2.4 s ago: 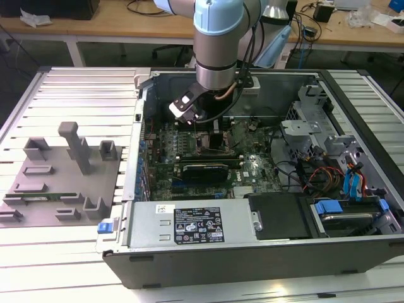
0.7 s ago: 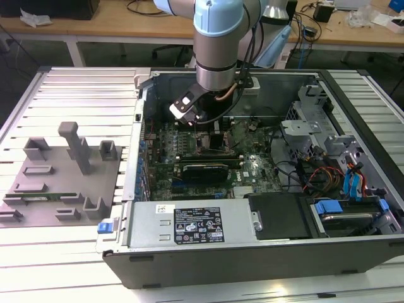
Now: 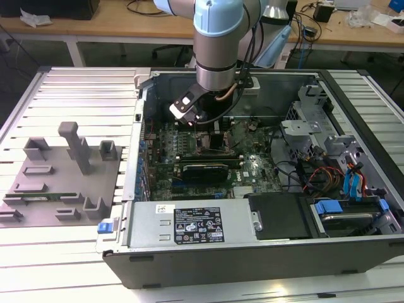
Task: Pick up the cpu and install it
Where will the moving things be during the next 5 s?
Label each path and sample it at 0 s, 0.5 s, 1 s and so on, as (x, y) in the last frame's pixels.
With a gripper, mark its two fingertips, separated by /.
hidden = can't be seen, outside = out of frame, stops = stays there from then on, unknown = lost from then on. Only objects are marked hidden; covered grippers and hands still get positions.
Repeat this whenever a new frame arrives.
gripper: (214, 151)/(212, 137) (214, 151)/(212, 136) (214, 150)/(212, 134) (215, 147)/(213, 131) (214, 145)/(213, 135) stops

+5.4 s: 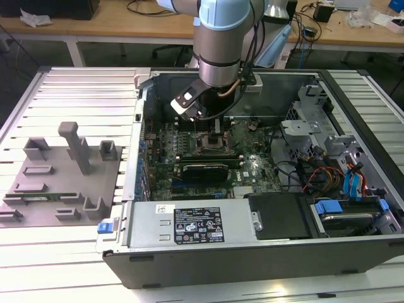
gripper: (213, 142)/(213, 142) (212, 143)/(212, 143) (212, 143)/(212, 143) (213, 141)/(213, 141) (213, 138)/(213, 138) (214, 132)/(214, 132) (214, 126)/(214, 126) (215, 122)/(215, 122) stops

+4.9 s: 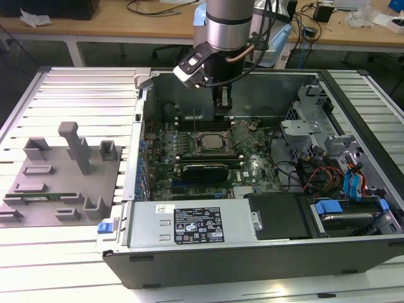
gripper: (216, 121)/(216, 121) (222, 121)/(222, 121) (227, 121)/(227, 121) (234, 121)/(234, 121) (241, 121)/(241, 121) (250, 121)/(250, 121) (255, 121)/(255, 120) (256, 123)/(256, 123) (255, 125)/(255, 125) (255, 128)/(255, 128) (254, 131)/(254, 131)

